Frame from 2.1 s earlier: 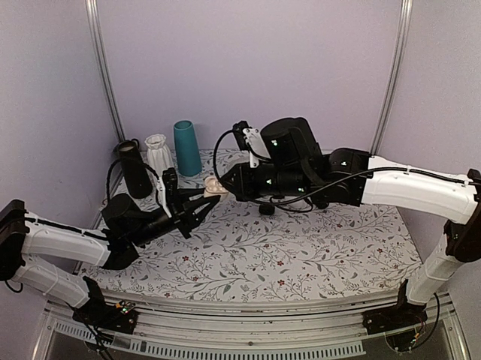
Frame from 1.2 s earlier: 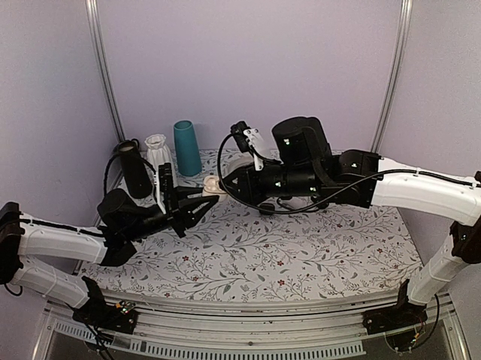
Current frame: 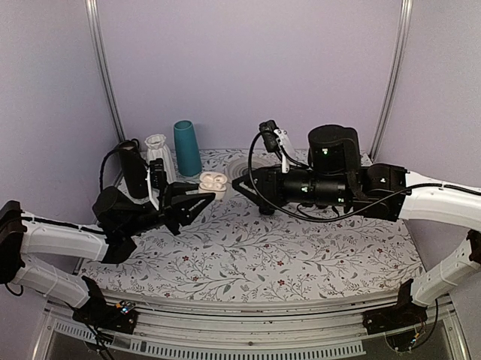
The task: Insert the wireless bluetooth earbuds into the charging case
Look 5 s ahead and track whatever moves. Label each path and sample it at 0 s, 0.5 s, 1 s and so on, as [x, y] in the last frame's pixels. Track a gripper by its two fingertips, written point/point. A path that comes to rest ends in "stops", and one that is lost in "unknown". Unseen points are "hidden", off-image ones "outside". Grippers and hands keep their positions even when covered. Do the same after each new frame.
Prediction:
white earbud charging case: [213, 184] [211, 184] [206, 182] [184, 177] [167, 174] [160, 177] [160, 179] [161, 179] [164, 180] stops
robot's left gripper: [211, 189]/[212, 195] [208, 185]/[209, 192] [209, 189]/[210, 195] [188, 184]/[191, 190] [165, 179]/[169, 183] [159, 181]/[163, 186] [161, 184]/[165, 188] [161, 184]/[165, 188] [164, 185]/[168, 189] stops
robot's right gripper: [233, 183]/[244, 181] [229, 177]/[237, 179] [223, 183]/[231, 183] [233, 182]/[244, 183] [231, 229]/[244, 226] [234, 226]/[245, 225] [233, 226]/[241, 225] [237, 227]/[243, 225] [248, 240]/[252, 239] [242, 230]/[249, 230] [238, 226]/[249, 225]

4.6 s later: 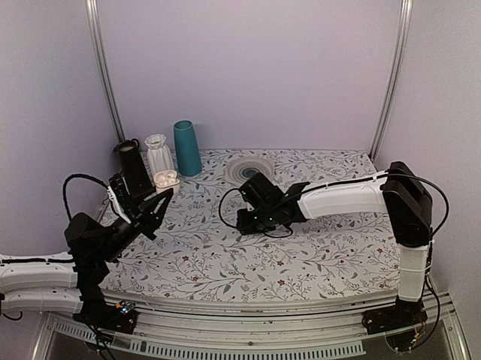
robot's right gripper: [239, 226]/[247, 226] [237, 225]/[248, 224] [235, 225]/[247, 223] [235, 230]/[246, 228] [231, 238]/[243, 235] [230, 240]/[242, 238] [233, 230]/[242, 225] [232, 232]/[239, 228] [232, 235]/[239, 231] [231, 239]/[239, 236] [234, 230]/[243, 227]

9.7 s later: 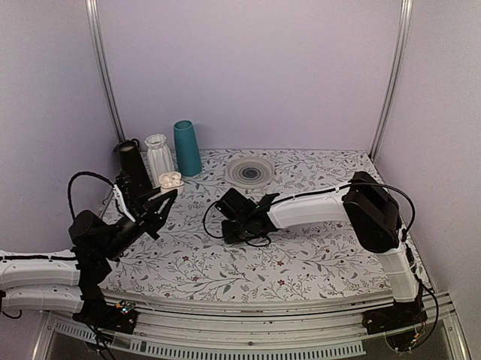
white earbud charging case: [171, 184] [187, 191] [205, 203] [217, 215] [228, 227] [239, 240] [242, 246] [244, 251] stops
robot's left gripper: [171, 188]/[175, 191] [183, 194]/[187, 198] [202, 206]/[206, 212] [213, 212]/[216, 219] [227, 232]/[230, 239] [238, 240]/[240, 248] [243, 245]/[244, 253] [245, 251]/[247, 258] [246, 256]/[248, 263] [246, 255]/[247, 262] [247, 252]/[249, 259]
robot's right gripper: [230, 236]/[234, 235] [239, 242]/[242, 241] [249, 241]/[252, 240] [253, 246]/[255, 245] [252, 245]/[254, 245] [250, 251]/[252, 251] [250, 252]/[252, 251] [250, 253]/[252, 253] [252, 254]/[254, 254] stops

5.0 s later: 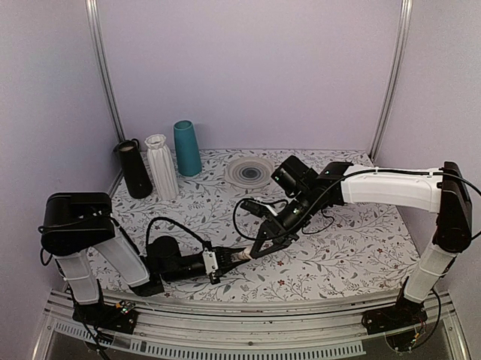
white earbud charging case: [246, 253] [247, 250] [249, 248] [250, 249] [252, 249] [252, 248] [252, 247] [252, 246] [252, 246] [256, 251] [260, 257]
white wireless earbud: [249, 254] [250, 253] [252, 253] [253, 249] [253, 246] [253, 246] [253, 247] [253, 247] [253, 248] [257, 252] [261, 255]
robot's left gripper: [247, 252]/[249, 259] [246, 249]/[248, 256] [247, 248]/[248, 256] [249, 249]/[251, 257] [251, 250]/[253, 258] [251, 250]/[252, 258] [250, 247]/[252, 254] [252, 246]/[253, 253] [253, 248]/[254, 255] [257, 253]/[258, 261] [260, 257]/[261, 265]
robot's right gripper: [253, 255]/[255, 255] [256, 253]/[257, 254] [256, 251]/[258, 252] [258, 246]/[259, 246] [258, 246]/[259, 246] [258, 246]/[259, 246] [258, 247]/[259, 247] [258, 247]/[259, 248] [258, 248]/[259, 249] [261, 253]/[262, 254] [264, 255]/[266, 256]

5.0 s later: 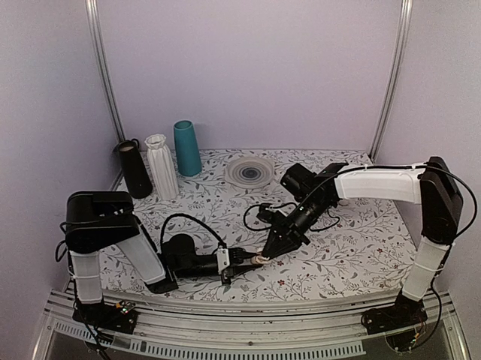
white earbud charging case: [261, 257] [262, 256] [262, 254] [262, 254] [263, 254] [263, 253] [264, 253] [264, 252] [263, 250] [255, 237] [237, 227]
white wireless earbud: [262, 256] [263, 252] [264, 248] [265, 250] [265, 250] [265, 251] [265, 253] [265, 253] [264, 251] [258, 237] [241, 226]
robot's left gripper: [260, 258]/[261, 265] [261, 256]/[262, 263] [261, 253]/[262, 259] [261, 253]/[262, 260] [262, 253]/[263, 260] [263, 252]/[263, 258] [263, 252]/[264, 259] [264, 253]/[264, 259] [263, 250]/[264, 256] [249, 238]/[252, 243] [232, 228]/[235, 233]
robot's right gripper: [265, 255]/[267, 256] [264, 248]/[266, 250] [265, 246]/[267, 247] [266, 247]/[268, 249] [267, 248]/[269, 250] [267, 249]/[269, 251] [267, 250]/[270, 253] [266, 251]/[270, 253] [265, 249]/[269, 252] [268, 226]/[276, 229] [273, 275]/[284, 275]

